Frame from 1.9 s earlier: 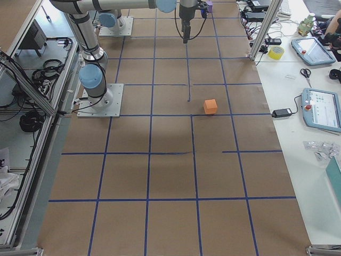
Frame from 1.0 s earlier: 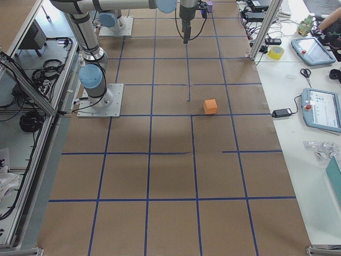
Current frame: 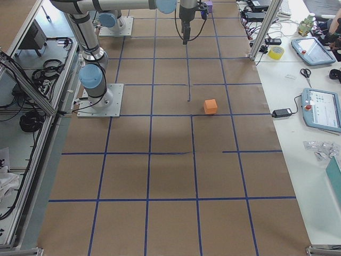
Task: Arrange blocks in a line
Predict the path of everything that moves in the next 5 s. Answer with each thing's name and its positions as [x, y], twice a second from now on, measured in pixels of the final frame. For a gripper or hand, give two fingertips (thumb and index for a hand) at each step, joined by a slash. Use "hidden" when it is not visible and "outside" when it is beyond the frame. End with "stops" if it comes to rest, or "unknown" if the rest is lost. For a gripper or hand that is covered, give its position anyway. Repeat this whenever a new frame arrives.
human hand: [329, 31]/[330, 35] [322, 32]/[321, 35] [321, 30]/[319, 33] [319, 29]/[317, 32] stops
robot's right gripper: [183, 34]/[185, 44] [184, 36]/[185, 46] [186, 39]/[187, 50] [191, 50]/[193, 62] [200, 65]/[204, 77] [207, 79]/[212, 91] [210, 93]/[216, 104] [211, 98]/[217, 109] [211, 100]/[216, 111] [209, 101]/[215, 113] [209, 103]/[213, 113]

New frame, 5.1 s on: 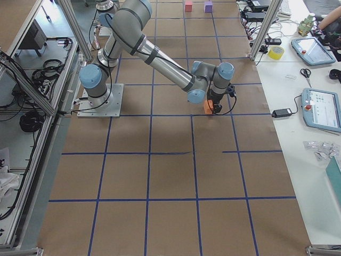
orange block: [210, 107] [210, 94] [209, 80] [208, 67] [205, 54] stops
robot's right gripper: [209, 103]/[213, 113] [211, 103]/[215, 110] [213, 90]/[216, 98] [210, 67]/[211, 73] [207, 53]/[207, 60] [207, 48]/[208, 54] [207, 48]/[209, 54] [207, 50]/[208, 55] [207, 48]/[208, 56] [207, 43]/[209, 52] [209, 34]/[210, 44]

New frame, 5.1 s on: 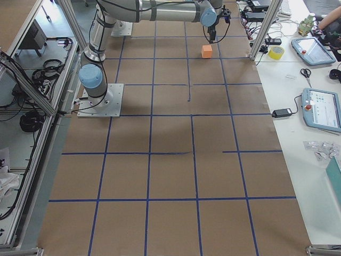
orange block: [207, 52] [207, 52] [207, 52] [207, 52] [207, 52] [207, 51] [207, 45] [207, 25] [207, 7] [204, 7] [200, 7]
robot's left gripper: outside outside [201, 7]/[202, 12] [203, 30]/[206, 36] [206, 43]/[208, 48] [208, 49]/[210, 55] [209, 48]/[210, 52] [213, 24]/[213, 27] [208, 4]/[209, 7] outside/[204, 3] [202, 2]/[201, 5]
robot's right gripper: [209, 33]/[210, 43] [201, 35]/[204, 46] [190, 39]/[193, 51] [188, 40]/[190, 50] [184, 35]/[187, 46] [182, 35]/[185, 46] stops

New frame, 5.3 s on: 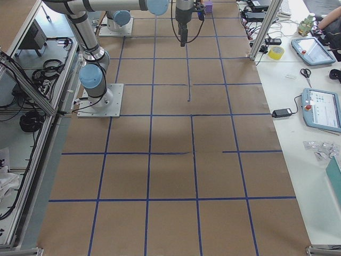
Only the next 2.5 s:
robot's left gripper: [201, 4]/[200, 7] [200, 7]/[200, 9] [198, 9]/[198, 12] [198, 3]/[198, 6] outside outside

